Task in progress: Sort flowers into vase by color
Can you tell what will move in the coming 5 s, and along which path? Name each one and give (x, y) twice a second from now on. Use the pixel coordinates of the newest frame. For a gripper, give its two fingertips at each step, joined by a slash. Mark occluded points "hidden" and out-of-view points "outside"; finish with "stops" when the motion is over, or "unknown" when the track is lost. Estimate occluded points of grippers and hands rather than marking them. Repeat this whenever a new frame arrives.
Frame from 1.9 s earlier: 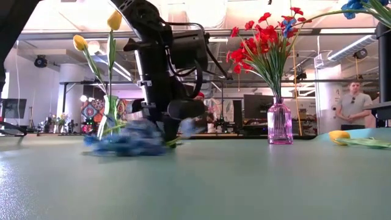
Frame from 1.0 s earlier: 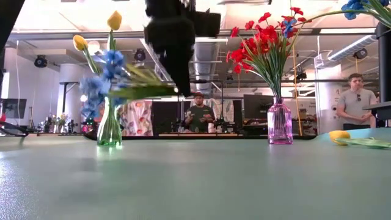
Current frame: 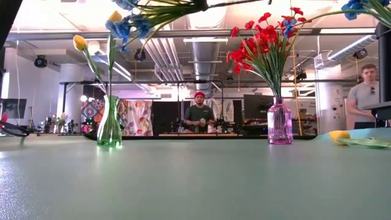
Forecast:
blue flower bunch: (149, 16) (176, 14) (181, 6) (183, 5) (186, 5) (188, 5) (186, 8) (184, 11) hidden hidden hidden
robot's left gripper: (202, 12)/(202, 12) outside outside outside outside outside outside outside outside outside outside

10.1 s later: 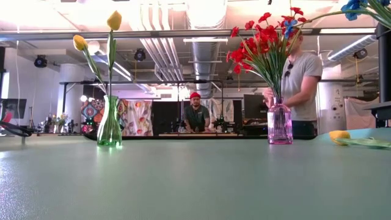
blue flower bunch: (360, 12) (360, 12) (360, 12) (360, 12) (358, 11) (354, 10) stops

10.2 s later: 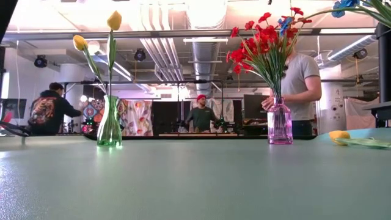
robot's left gripper: outside outside (342, 21)/(382, 2) (377, 51)/outside outside (388, 91)/outside outside outside outside outside outside

